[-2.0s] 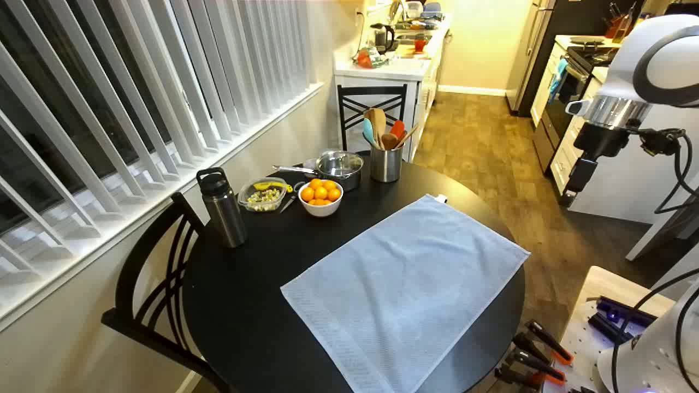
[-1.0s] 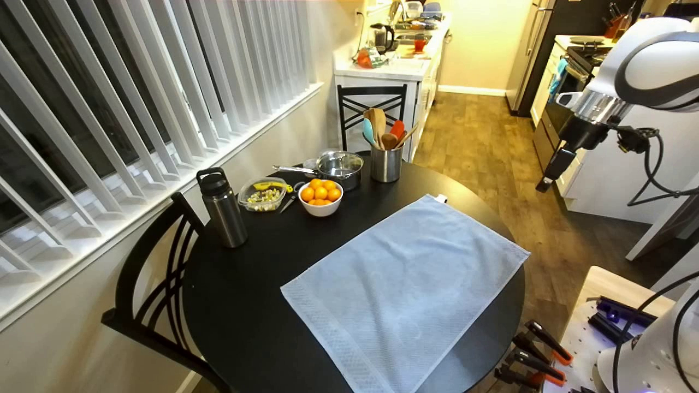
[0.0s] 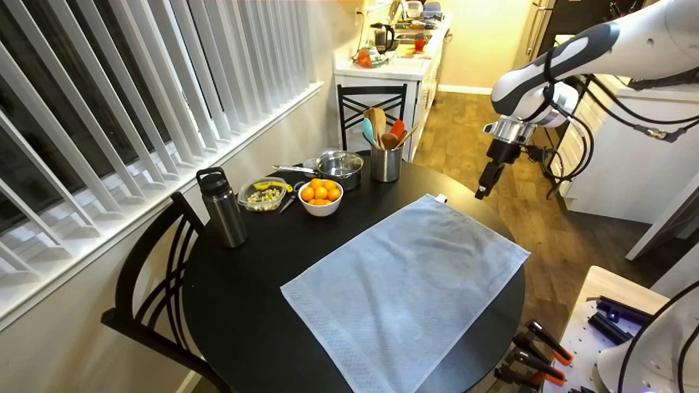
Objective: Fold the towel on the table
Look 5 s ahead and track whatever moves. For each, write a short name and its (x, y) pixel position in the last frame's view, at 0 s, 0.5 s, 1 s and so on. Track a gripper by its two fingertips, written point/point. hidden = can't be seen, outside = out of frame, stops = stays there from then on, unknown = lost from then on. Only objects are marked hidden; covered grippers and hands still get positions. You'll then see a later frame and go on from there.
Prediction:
gripper: (486, 197)/(479, 200) (493, 211)/(485, 213) (489, 209)/(482, 211) (484, 207)/(475, 208) (469, 210)/(461, 211) (468, 212)/(457, 213) (466, 220)/(453, 225) (468, 221)/(454, 226) (470, 221)/(458, 226) (468, 226)/(461, 228) (464, 227)/(464, 227)

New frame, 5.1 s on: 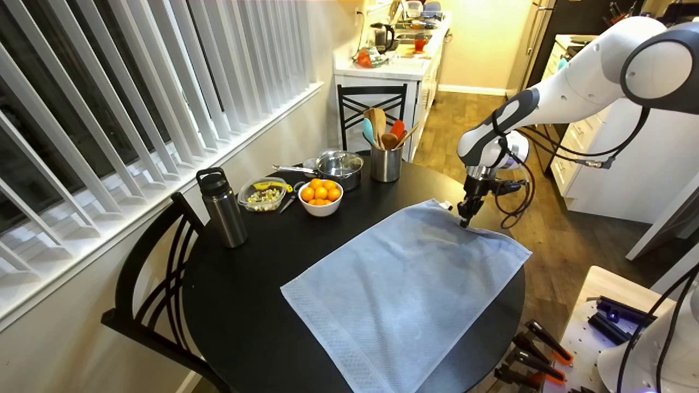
light blue towel: (402, 295) (402, 293) (402, 293) (394, 300) (390, 303) (390, 303) (388, 306) (382, 313) (376, 319) stops
gripper: (464, 227)/(464, 227) (474, 212)/(473, 212) (465, 213)/(464, 214) (447, 233)/(447, 234) (428, 241)/(427, 241) (428, 242)/(427, 242) (413, 248)/(413, 248) (355, 276)/(354, 276) (341, 300)/(341, 300) (336, 315)/(336, 315) (336, 315)/(336, 316)

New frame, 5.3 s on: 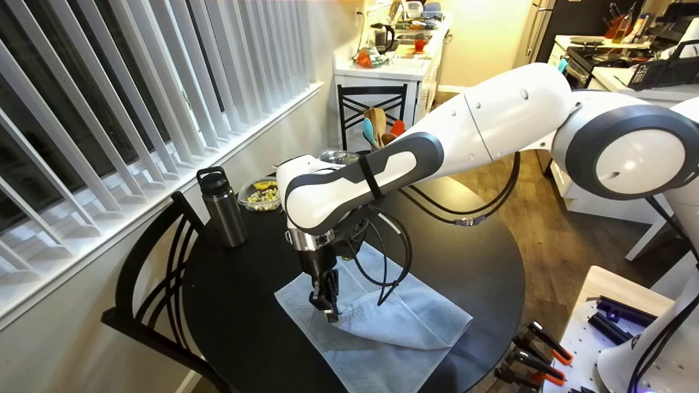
gripper: (335, 319)/(335, 320) (323, 322)/(322, 323) (316, 319)/(315, 320) (313, 326)/(306, 336) (316, 314)/(301, 336) (343, 288)/(333, 314) (362, 275)/(365, 299) (370, 286)/(378, 310) (377, 292)/(385, 316) (375, 298)/(380, 322) (376, 299)/(381, 321)

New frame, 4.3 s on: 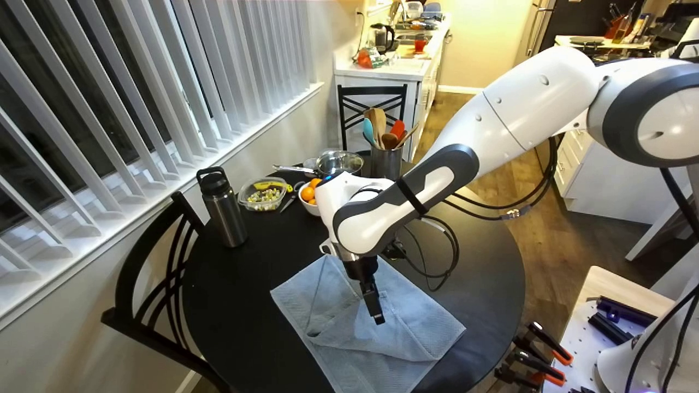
gripper: (376, 297)/(381, 321) (376, 299)/(380, 322) (378, 305)/(381, 320) (379, 311)/(380, 315) (379, 313)/(380, 314) (377, 321)/(378, 321) (373, 334)/(373, 335) (367, 347)/(367, 348) (368, 360)/(368, 360) (365, 366)/(365, 367) (364, 372)/(364, 373)

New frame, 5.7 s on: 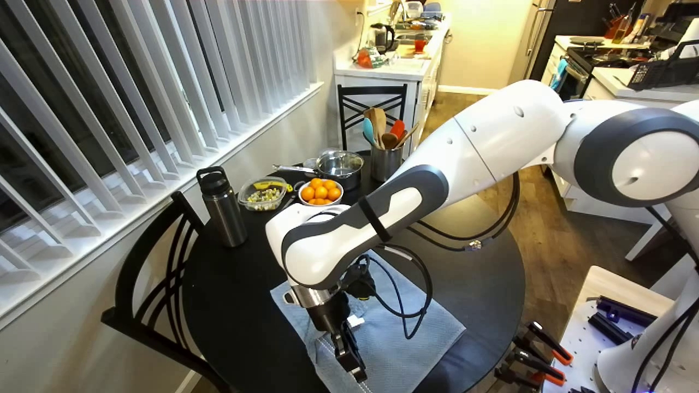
gripper: (362, 369)/(363, 378) (359, 353)/(360, 375) (341, 307)/(332, 332) (355, 304)/(337, 326) (352, 304)/(332, 326) (327, 326)/(295, 340) (332, 309)/(298, 312) (358, 296)/(325, 293) (356, 298)/(324, 295) (363, 305)/(329, 300) (372, 301)/(339, 296)

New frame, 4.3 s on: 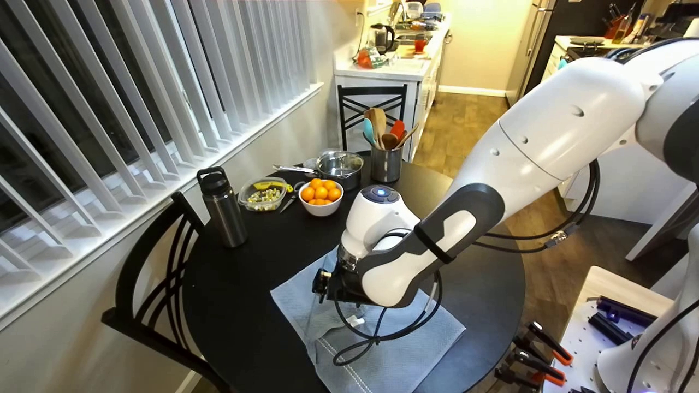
gripper: (356, 304)/(322, 300) (369, 301)/(336, 295) (374, 306)/(341, 301) (369, 310)/(336, 304) (371, 310)/(339, 304) (361, 311)/(329, 304) (352, 309)/(332, 304) (344, 301)/(341, 300) (336, 295)/(335, 295) (314, 287)/(313, 287) (296, 293)/(295, 292)

